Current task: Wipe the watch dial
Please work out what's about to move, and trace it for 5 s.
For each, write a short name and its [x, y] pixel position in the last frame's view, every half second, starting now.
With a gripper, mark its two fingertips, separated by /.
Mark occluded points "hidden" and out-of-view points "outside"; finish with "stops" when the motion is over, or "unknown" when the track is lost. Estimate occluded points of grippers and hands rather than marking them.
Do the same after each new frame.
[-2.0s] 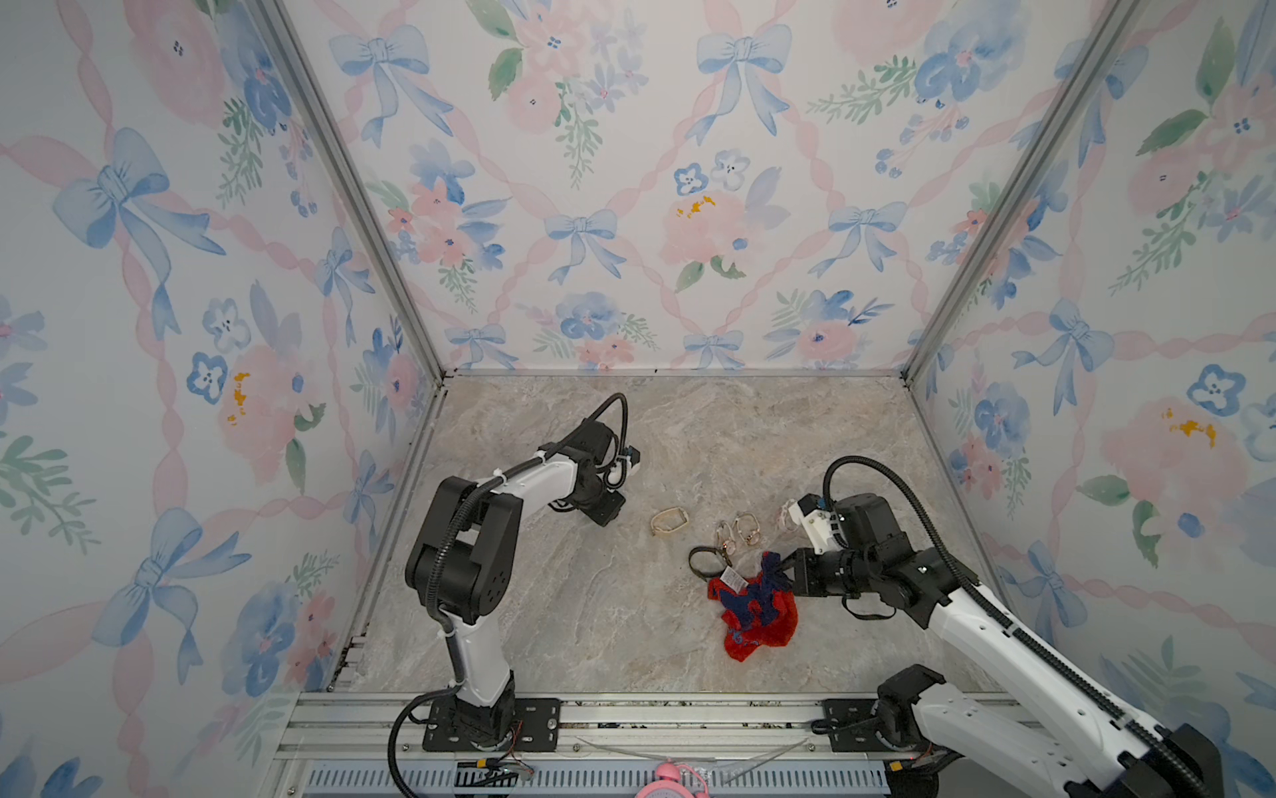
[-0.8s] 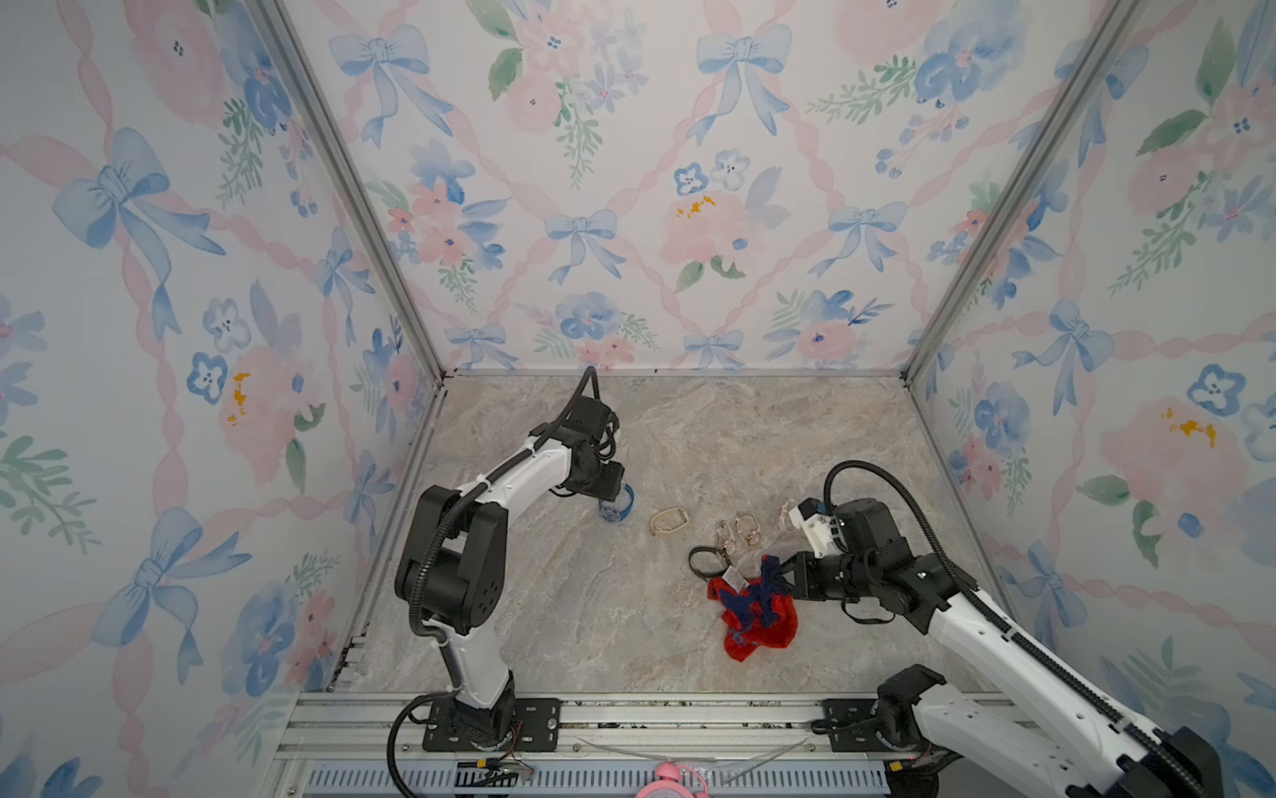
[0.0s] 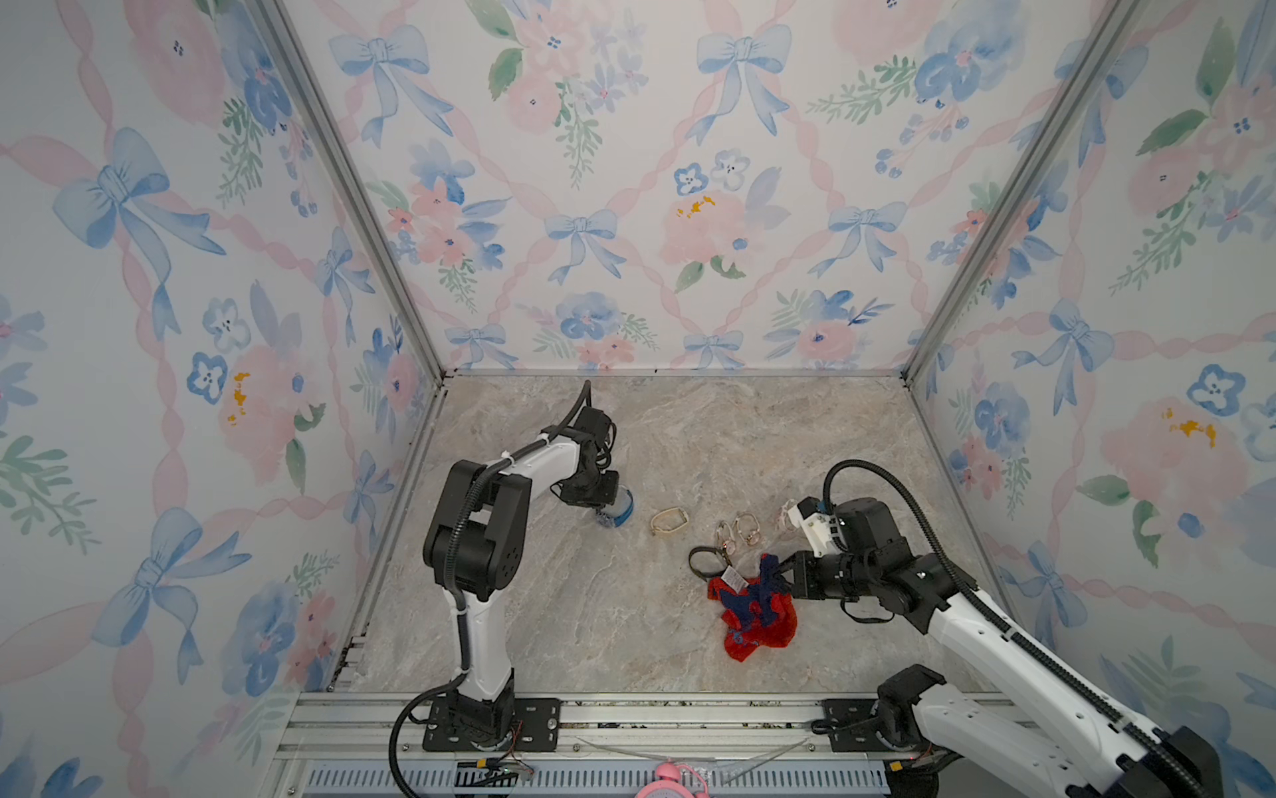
blue watch: [616, 507] [636, 513] [604, 549] [614, 555] [616, 558] [616, 559] [618, 557] [618, 534] [626, 527] stops
red and blue cloth: [754, 608] [754, 608] [754, 608] [754, 607] [758, 606] [760, 606] [760, 606] [760, 605] [747, 590] [710, 566] [668, 541]
robot's left gripper: [601, 505]/[604, 505] [620, 501]/[623, 503] [589, 547]/[592, 547] [594, 516]/[641, 527] [639, 533]/[658, 558] [630, 550]/[645, 568] [624, 565]/[632, 574] [627, 554]/[627, 555] [643, 506]/[644, 506] stops
robot's right gripper: [769, 576]/[770, 576] [768, 576]/[769, 576] [768, 576]/[769, 576] [769, 574]/[770, 574] [780, 576]/[781, 576] [781, 577]/[782, 577] [782, 577]/[783, 577] [783, 575]/[784, 575] [757, 557]/[758, 557] [708, 511]/[709, 511] [666, 511]/[668, 511]

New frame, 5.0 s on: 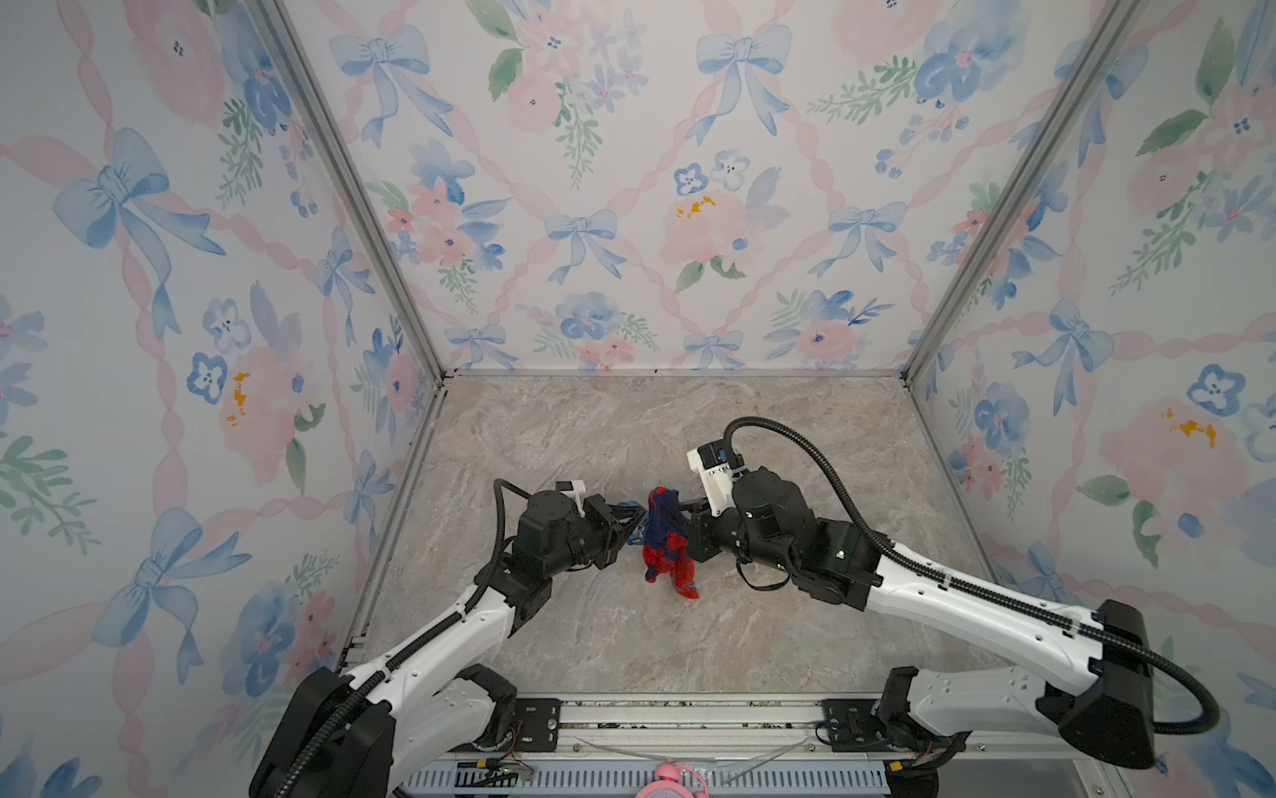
robot's right gripper: [666, 511]/[668, 511] [650, 513]/[652, 512] [650, 515]/[651, 515] [699, 507]/[701, 507] [680, 523]/[681, 523] [660, 526]/[661, 526] [661, 523]/[662, 523] [668, 529]/[669, 528] [649, 529]/[650, 529] [645, 529]/[646, 528] [665, 530]/[666, 530]

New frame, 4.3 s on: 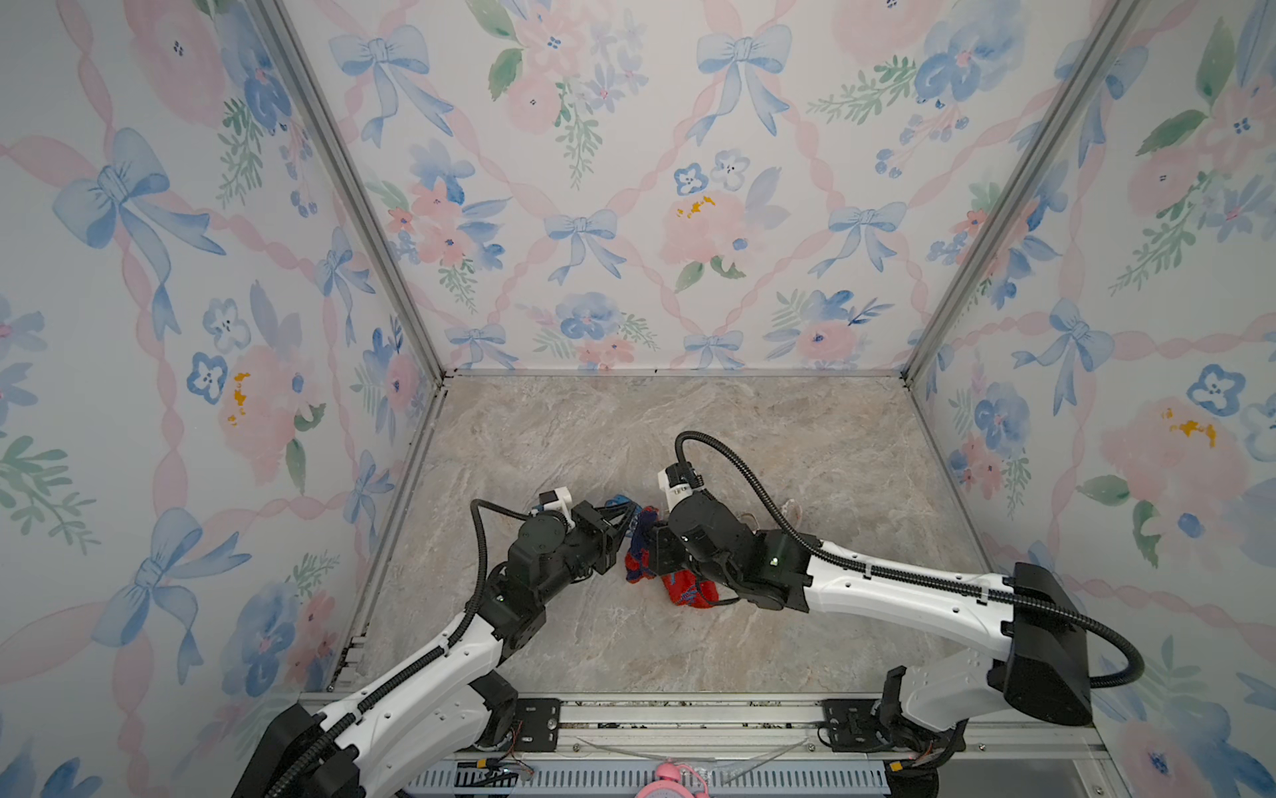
robot's right gripper: [645, 529]/[646, 528] [645, 529]/[647, 529] [688, 524]/[690, 524] [658, 532]/[659, 532] [642, 528]/[643, 528] stops

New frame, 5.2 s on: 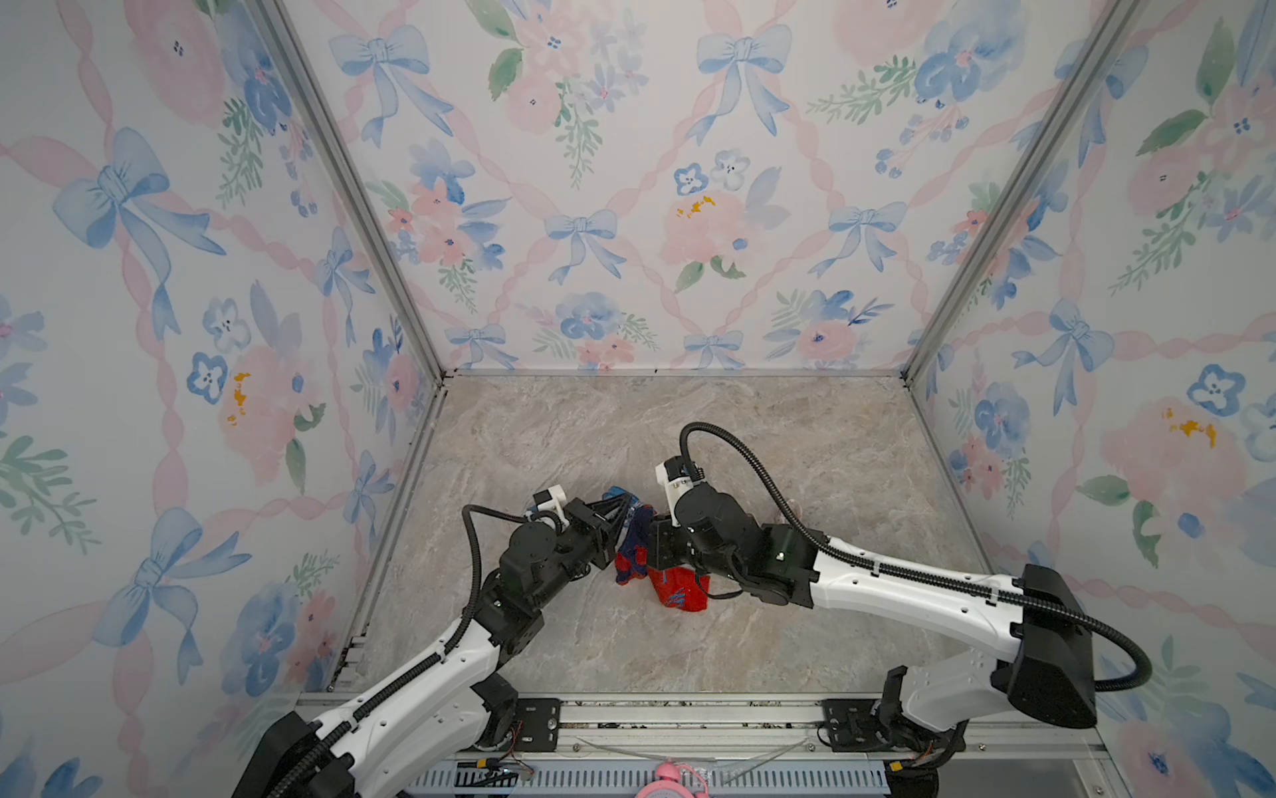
blue watch: [622, 509] [626, 511] [619, 518] [617, 527] [619, 538] [621, 548] stops
red and blue cloth: [660, 561] [662, 571] [740, 563] [782, 567] [799, 578] [816, 588] stops
robot's left gripper: [630, 499]/[630, 498] [631, 501]/[631, 500] [625, 504]/[625, 503] [623, 521]/[624, 520] [621, 533]/[621, 533] [619, 545]/[632, 535] [598, 533]/[637, 512] [484, 500]/[532, 480] [479, 499]/[526, 487] [494, 490]/[542, 488] [494, 489]/[542, 487]
robot's right gripper: [637, 527]/[639, 527] [666, 541]/[668, 541] [757, 522]/[758, 522] [834, 543]/[835, 544] [848, 560]/[850, 561] [851, 555]/[892, 591] [839, 511]/[887, 535] [823, 481]/[869, 487] stops

